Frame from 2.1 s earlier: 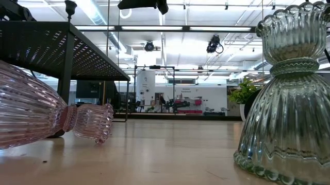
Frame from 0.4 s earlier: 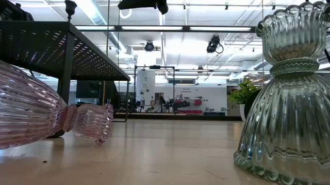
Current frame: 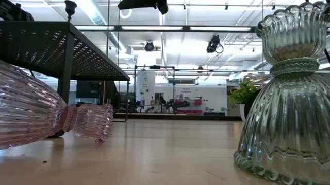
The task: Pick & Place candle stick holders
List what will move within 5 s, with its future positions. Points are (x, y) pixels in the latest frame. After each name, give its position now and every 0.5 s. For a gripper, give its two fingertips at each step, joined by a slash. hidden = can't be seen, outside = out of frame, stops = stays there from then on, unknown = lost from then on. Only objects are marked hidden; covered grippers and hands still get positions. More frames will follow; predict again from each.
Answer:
right gripper: (118, 6)/(120, 9) (118, 6)/(120, 9) (118, 6)/(120, 9) (118, 5)/(120, 8) (118, 5)/(120, 8) (118, 5)/(120, 8) (118, 5)/(120, 8) (141, 21)/(150, 33) (241, 44)/(248, 47) (279, 82)/(276, 85) (284, 108)/(269, 109)

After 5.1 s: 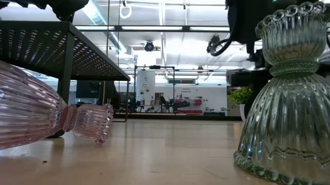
black metal candlestick: (259, 105) (260, 105) (261, 104) (255, 75) hidden hidden (114, 4) (111, 5) (107, 7) (103, 9) (95, 11)
right gripper: (284, 113)/(266, 113) (277, 113)/(263, 113) (271, 112)/(261, 112) (259, 79)/(252, 79) outside outside (121, 2)/(118, 3) (117, 2)/(113, 4) (111, 3)/(108, 4) (106, 4)/(102, 5) (97, 4)/(93, 5)

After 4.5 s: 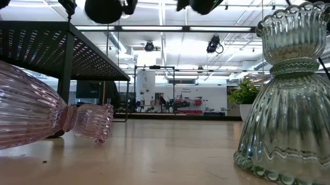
black metal candlestick: (103, 9) (95, 11) (86, 14) (80, 17) (82, 22) (84, 27) (83, 30) (87, 32) (87, 35) (90, 37) (92, 39)
left gripper: outside outside outside outside outside outside (88, 6)/(83, 2) (92, 1)/(85, 0) (93, 4)/(88, 2) (97, 13)/(93, 11) (101, 24)/(97, 22)
right gripper: (106, 4)/(102, 5) (97, 4)/(93, 5) (88, 4)/(84, 5) (80, 4)/(77, 6) (80, 7)/(81, 10) (84, 7)/(90, 13) (88, 5)/(97, 15) stops

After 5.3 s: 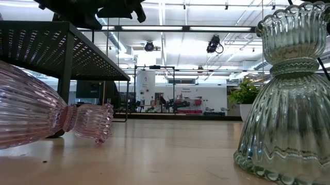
left gripper: (102, 28)/(98, 26) (102, 28)/(99, 26) (103, 28)/(99, 26) (103, 28)/(100, 26) (103, 28)/(100, 26) (106, 27)/(102, 25) (106, 25)/(102, 23) (104, 22)/(100, 21) (99, 16)/(96, 15) (98, 13)/(95, 12) (101, 18)/(98, 16)

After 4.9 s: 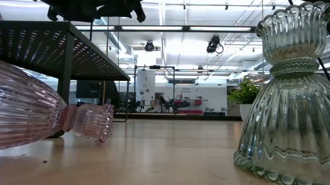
left gripper: (101, 18)/(97, 16) (104, 19)/(100, 17) (106, 15)/(103, 14) (107, 13)/(103, 11) (106, 9)/(102, 8) (106, 6)/(99, 6) (108, 4)/(93, 5) (109, 3)/(89, 5) (109, 3)/(88, 5) outside outside

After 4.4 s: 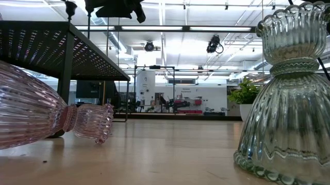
right gripper: (88, 5)/(96, 15) outside outside outside outside (315, 95)/(304, 95) (324, 108)/(311, 108) (326, 112)/(315, 112) (326, 113)/(317, 113) (318, 109)/(313, 109) (307, 100)/(302, 100)

